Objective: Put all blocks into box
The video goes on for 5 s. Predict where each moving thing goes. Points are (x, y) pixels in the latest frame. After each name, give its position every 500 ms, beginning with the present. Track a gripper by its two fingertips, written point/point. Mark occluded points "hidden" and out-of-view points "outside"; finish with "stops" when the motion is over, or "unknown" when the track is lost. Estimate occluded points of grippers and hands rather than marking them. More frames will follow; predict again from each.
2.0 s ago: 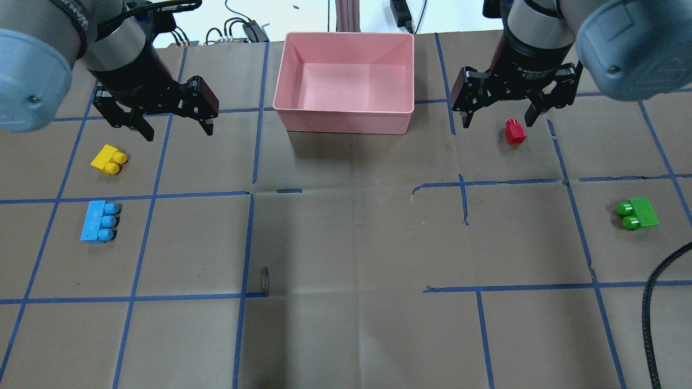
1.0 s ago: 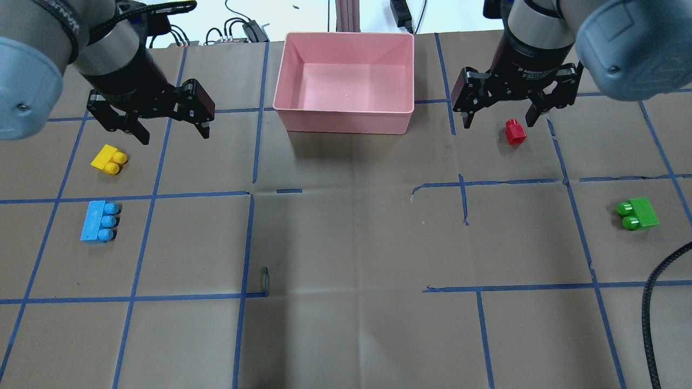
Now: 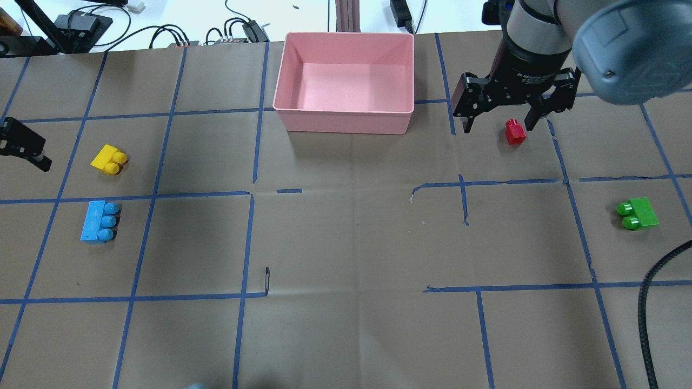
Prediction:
blue block: (101, 221) (101, 221) (101, 221) (101, 221) (101, 221) (101, 221) (101, 221) (93, 215) (79, 203) (60, 160) (80, 92)
robot's left gripper: (4, 174)/(54, 167) outside/(25, 197) (25, 197)/(67, 190) (63, 205)/(100, 199) (80, 212)/(115, 208) (89, 215)/(123, 210) (92, 218)/(124, 213) (96, 217)/(119, 214) (81, 201)/(105, 199) (57, 138)/(83, 137) (106, 58)/(132, 57)
robot's right gripper: (469, 129)/(525, 127) (541, 119)/(595, 114) (624, 125)/(677, 121) (650, 174)/outside (631, 188)/(677, 193) (623, 196)/(665, 198) (617, 205)/(658, 205) (616, 211)/(656, 209) (618, 215)/(655, 213) (624, 219)/(656, 218) (640, 213)/(669, 211)

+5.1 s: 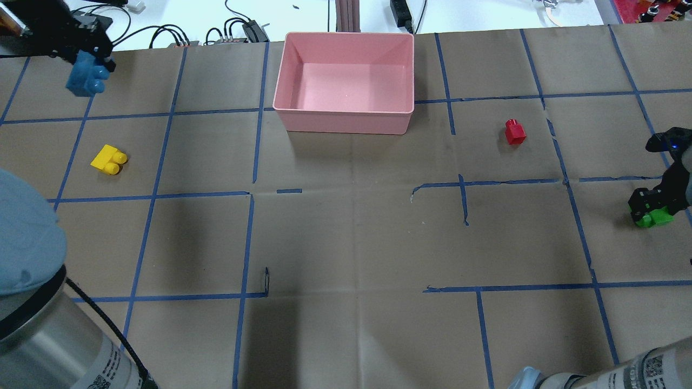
blue block: (88, 73) (198, 60) (286, 53) (314, 70) (317, 92) stops
green block: (652, 213) (647, 144) (631, 87) (579, 57) (503, 32) (435, 42) (366, 51) (355, 64) (355, 78) (355, 90) (355, 90)
robot's left gripper: (128, 44)/(154, 44) (223, 38)/(248, 36) (296, 58)/(320, 55) (308, 61)/(333, 58) (290, 29)/(328, 21) (206, 10)/outside (101, 35)/(145, 30) (28, 71)/(62, 83) (19, 107)/(47, 123) (55, 134)/(85, 144) (80, 148)/(107, 156)
robot's right gripper: (646, 206)/(675, 203) (646, 142)/(676, 138) (599, 81)/(625, 76) (544, 52)/(568, 45) (493, 35)/(517, 31) (420, 36)/(445, 38) (346, 49)/(371, 56) (336, 44)/(361, 51) (335, 40)/(372, 50) (391, 32)/(431, 32) (465, 69)/(506, 64)

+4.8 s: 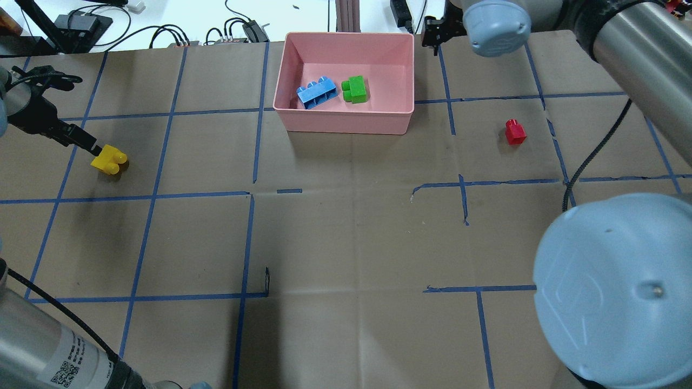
yellow block: (109, 160) (109, 160) (109, 160) (108, 159) (107, 158) (102, 150) (98, 141) (81, 103) (76, 68) (148, 45) (223, 37)
red block: (516, 132) (516, 132) (516, 132) (516, 132) (516, 132) (520, 126) (510, 106) (430, 77) (361, 52) (363, 54) (388, 90)
robot's left gripper: (72, 144)/(100, 152) (90, 150)/(117, 158) (105, 148)/(131, 158) (105, 159)/(130, 168) (100, 162)/(122, 169) (104, 157)/(111, 160) (103, 154)/(105, 154) (86, 129)/(89, 130) (74, 77)/(77, 78) (149, 48)/(153, 48) (238, 37)/(241, 36)
robot's right gripper: (437, 52)/(479, 48) (487, 87)/(525, 83) (499, 110)/(532, 102) (498, 135)/(531, 126) (501, 137)/(526, 131) (511, 127)/(523, 124) (519, 100)/(532, 96) (436, 44)/(450, 42) (346, 54)/(360, 55) (330, 55)/(364, 57) (344, 47)/(380, 51)

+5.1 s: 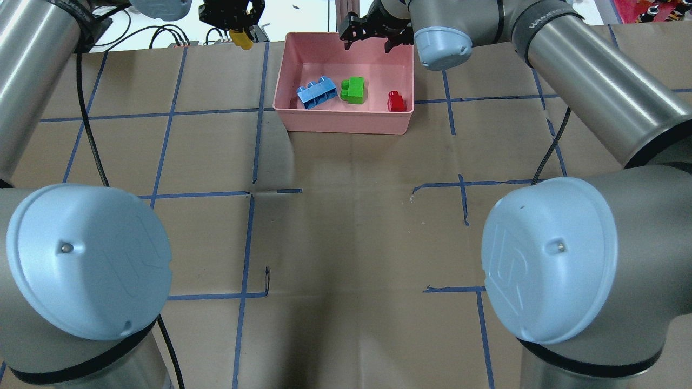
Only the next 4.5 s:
yellow block: (241, 36) (303, 56) (339, 96) (341, 105) stops
robot's left gripper: (252, 38)/(255, 37) (309, 56)/(312, 55) (322, 63)/(337, 58) (290, 54)/(328, 44) (217, 66)/(260, 59) (177, 112)/(225, 110) (168, 127)/(219, 127) (163, 126)/(215, 126) stops
robot's right gripper: (352, 46)/(388, 50) (432, 51)/(471, 54) (498, 60)/(547, 56) (475, 80)/(531, 69) (446, 133)/(501, 130) (453, 149)/(509, 146) (457, 144)/(514, 140) stops

